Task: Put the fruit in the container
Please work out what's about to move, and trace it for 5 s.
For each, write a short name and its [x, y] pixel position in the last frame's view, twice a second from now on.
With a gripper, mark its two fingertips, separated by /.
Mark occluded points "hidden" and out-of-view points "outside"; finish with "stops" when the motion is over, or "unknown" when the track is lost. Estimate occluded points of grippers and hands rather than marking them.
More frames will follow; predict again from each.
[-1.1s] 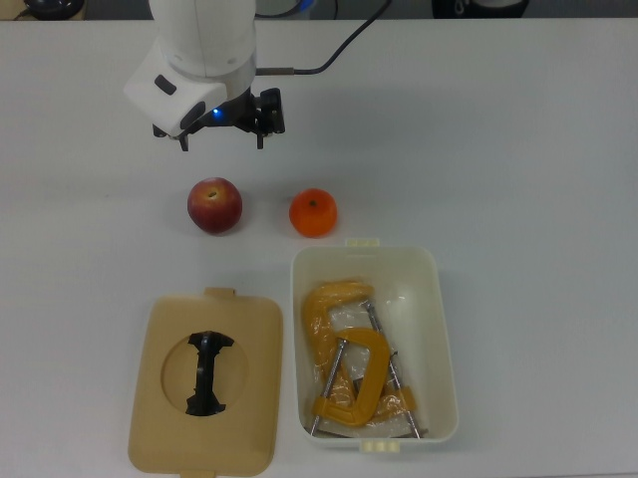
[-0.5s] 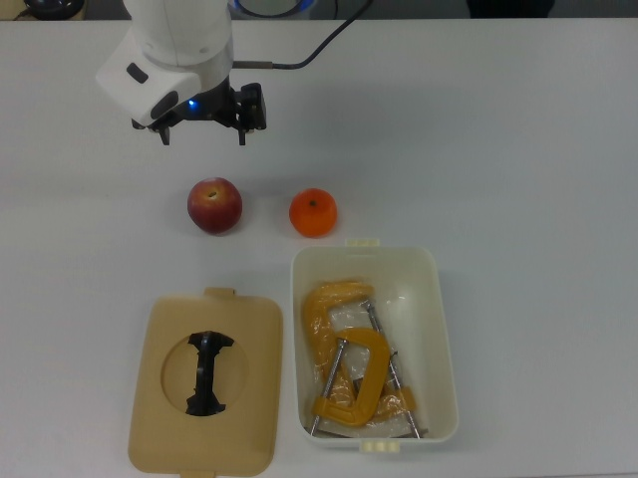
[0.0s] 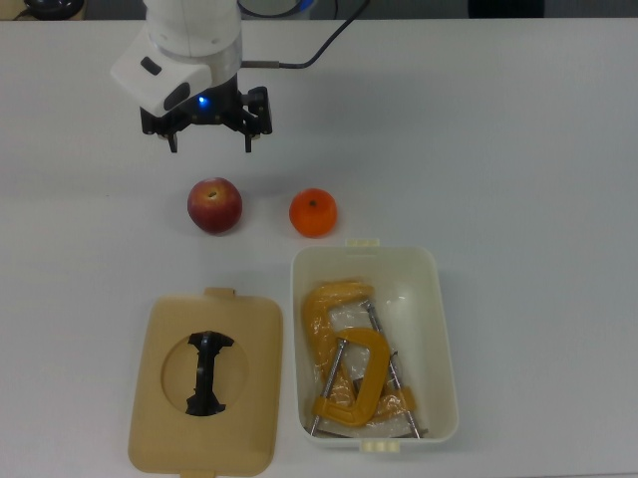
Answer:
red apple: [214, 205] [214, 205] [215, 205] [215, 207] [213, 217] [276, 246] [347, 276] [345, 294] [348, 309] stops
gripper: [177, 148]/[245, 148] [191, 169]/[253, 167] [192, 200]/[250, 197] [190, 204]/[241, 201] [183, 214]/[238, 213] [234, 230]/[299, 229] [319, 274]/[381, 268] [311, 277]/[382, 271] [281, 168]/[349, 161] [265, 169]/[323, 160] [273, 209]/[328, 198]

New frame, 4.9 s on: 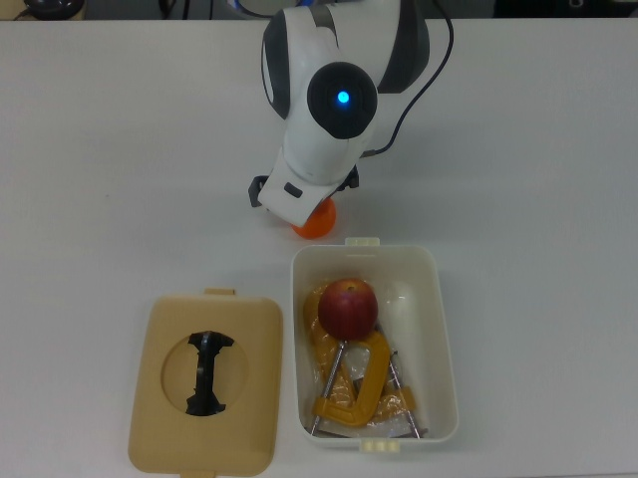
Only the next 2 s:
orange: [312, 214] [312, 215] [313, 215] [314, 207] [324, 230]
gripper: [271, 205]/[326, 195] [285, 219]/[338, 207] [291, 222]/[340, 210] [283, 216]/[331, 207] [294, 238]/[355, 232]

